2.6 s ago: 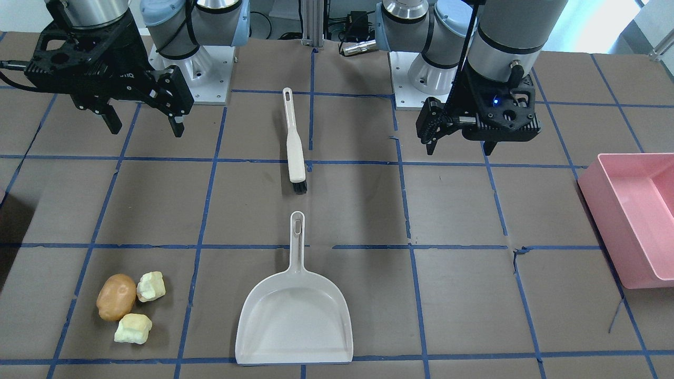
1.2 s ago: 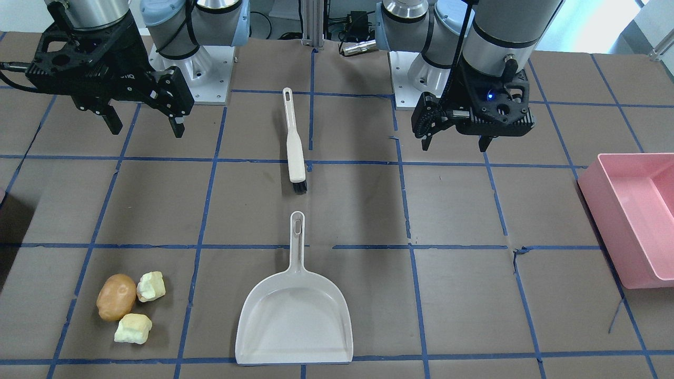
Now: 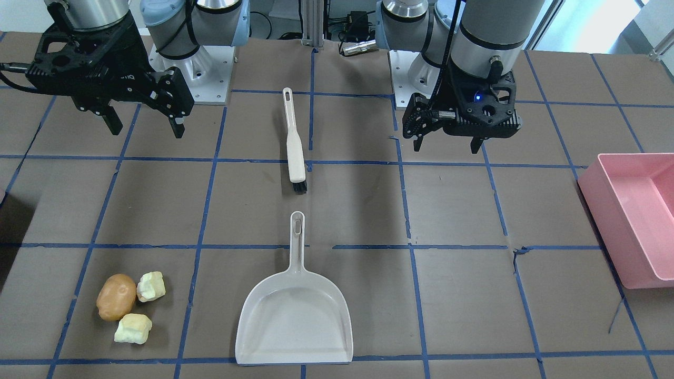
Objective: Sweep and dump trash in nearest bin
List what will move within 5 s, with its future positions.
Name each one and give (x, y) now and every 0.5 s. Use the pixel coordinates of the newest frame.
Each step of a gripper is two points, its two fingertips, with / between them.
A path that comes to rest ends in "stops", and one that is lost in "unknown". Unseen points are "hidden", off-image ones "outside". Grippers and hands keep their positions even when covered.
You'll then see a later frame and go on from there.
robot's left gripper: (470, 150)/(418, 148) (470, 150)/(418, 149) (467, 154)/(416, 152) (463, 151)/(412, 148) (430, 135)/(382, 134) (393, 117)/(349, 114) (355, 101)/(315, 100) (327, 91)/(289, 92) (303, 111)/(268, 112) (311, 116)/(278, 120) (309, 119)/(276, 122)

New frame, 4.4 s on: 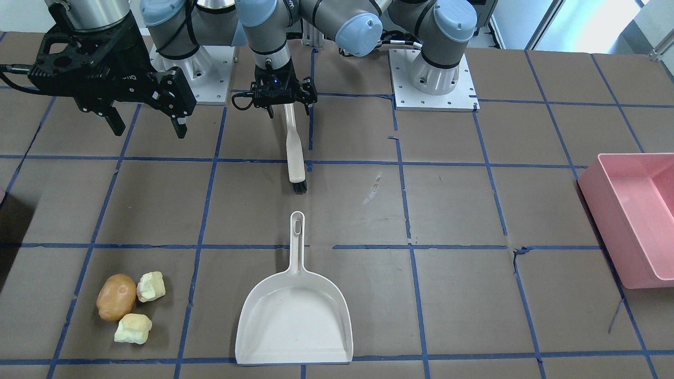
white hand brush with black bristles: (295, 143) (295, 143) (295, 143) (294, 144) (291, 145) (288, 147) (291, 146) (299, 142) (307, 140) (325, 155) (342, 170)
robot's left gripper: (307, 115)/(273, 118) (310, 120)/(277, 123) (304, 117)/(275, 119) (301, 114)/(274, 115) (301, 115)/(276, 116) (299, 116)/(280, 117) (293, 116)/(284, 116) (299, 108)/(290, 108) (315, 107)/(305, 107) (327, 116)/(317, 115) (347, 129)/(336, 128)
robot's right gripper: (182, 135)/(126, 133) (182, 135)/(126, 133) (180, 133)/(125, 131) (180, 132)/(124, 130) (181, 132)/(125, 130) (181, 131)/(126, 130) (183, 132)/(127, 130) (178, 136)/(121, 137) (191, 209)/(136, 213) (207, 257)/(155, 262) (235, 276)/(186, 283)

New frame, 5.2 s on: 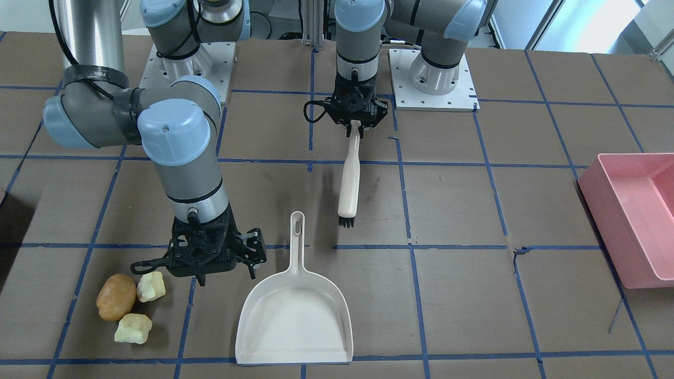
white hand brush with black bristles: (350, 176) (365, 188) (381, 201) (389, 207) (389, 208) (389, 208) (387, 208) (379, 208) (361, 213) (317, 228) (266, 243)
white plastic dustpan: (295, 305) (295, 305) (295, 305) (295, 305) (296, 306) (294, 310) (263, 316) (160, 311) (75, 302) (40, 287) (37, 289)
robot's left gripper: (359, 137)/(349, 136) (387, 157)/(376, 156) (391, 159)/(380, 159) (392, 163)/(381, 162) (392, 164)/(381, 163) (392, 164)/(381, 163) (392, 164)/(381, 163) (388, 164)/(377, 163) (373, 165)/(361, 164) (330, 179)/(318, 178) (281, 194)/(269, 193)
robot's right gripper: (252, 274)/(206, 281) (292, 256)/(252, 260) (315, 245)/(276, 247) (316, 243)/(281, 244) (309, 243)/(286, 244) (305, 244)/(291, 245) (286, 249)/(271, 249) (191, 243)/(174, 246) (59, 215)/(39, 222) outside outside

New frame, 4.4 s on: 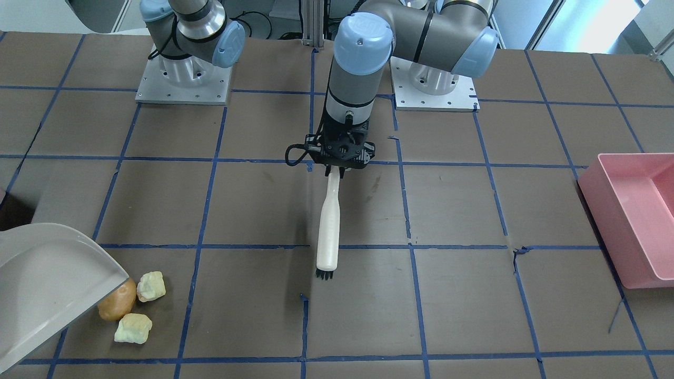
white hand brush with black bristles: (329, 224) (277, 240) (226, 255) (196, 264) (183, 269) (172, 273) (169, 277) (167, 281) (164, 284) (160, 288) (150, 286)
white plastic dustpan: (40, 286) (38, 288) (36, 291) (39, 295) (48, 301) (56, 306) stops
robot's left gripper: (339, 176)/(328, 175) (292, 189)/(280, 188) (240, 208)/(228, 207) (205, 219)/(193, 218) (192, 225)/(180, 224) (192, 227)/(181, 226) (185, 236)/(173, 235) (188, 236)/(176, 235) (186, 238)/(174, 238) (183, 243)/(171, 242) (175, 240)/(163, 239)

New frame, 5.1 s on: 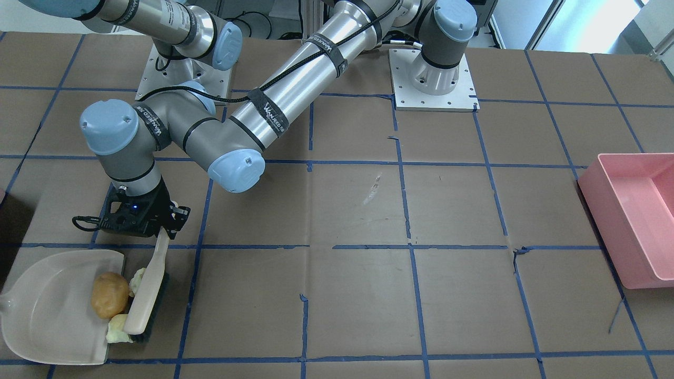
white hand brush with black bristles: (148, 285) (141, 283) (134, 280) (125, 275) (117, 271) (110, 268) (103, 265) (109, 264) (115, 263) (110, 261) (105, 258)
round brown bread roll: (110, 295) (102, 293) (95, 292) (87, 291) (79, 291) (72, 290) (64, 290) stops
pale yellow bread chunk: (141, 282) (134, 279) (127, 276) (118, 272) (109, 269) (104, 268) stops
pale yellow bread chunk: (122, 328) (115, 327) (108, 326) (104, 325) (100, 324) (96, 323) (92, 321) stops
robot's left gripper: (173, 239)/(162, 238) (168, 237)/(157, 236) (162, 234)/(150, 232) (152, 229)/(140, 227) (146, 227)/(135, 225) (140, 222)/(128, 220) (133, 220)/(121, 218) (134, 218)/(123, 216) (147, 219)/(136, 218) (148, 219)/(137, 218) (143, 216)/(132, 214)

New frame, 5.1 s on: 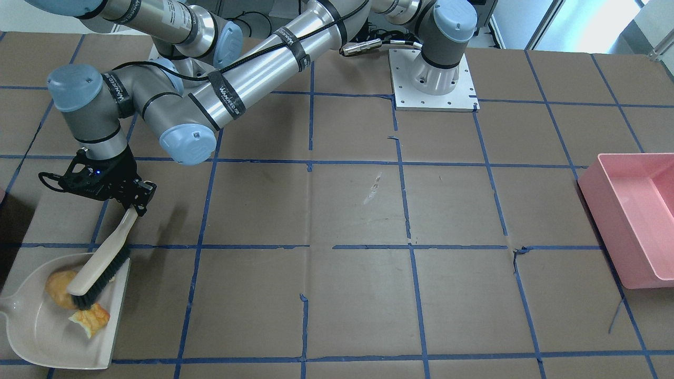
white hand brush with black bristles: (104, 258) (97, 252) (92, 248) (114, 265) (200, 288) (285, 308) (351, 280) (401, 252) (357, 221) (335, 211) (321, 207)
pale yellow bread chunk: (102, 270) (103, 270) (104, 270) (98, 277) (49, 262) (3, 248) hidden hidden hidden hidden hidden
pale yellow bread chunk: (90, 320) (86, 321) (82, 322) (74, 330) hidden hidden hidden hidden hidden hidden hidden
robot's left gripper: (142, 216)/(132, 214) (136, 211)/(126, 208) (138, 205)/(127, 202) (155, 219)/(144, 216) (199, 237)/(186, 235) (299, 242)/(285, 242) (382, 221)/(370, 221) (410, 202)/(399, 201) (373, 177)/(362, 175) (326, 161)/(315, 160) (310, 163)/(300, 162)

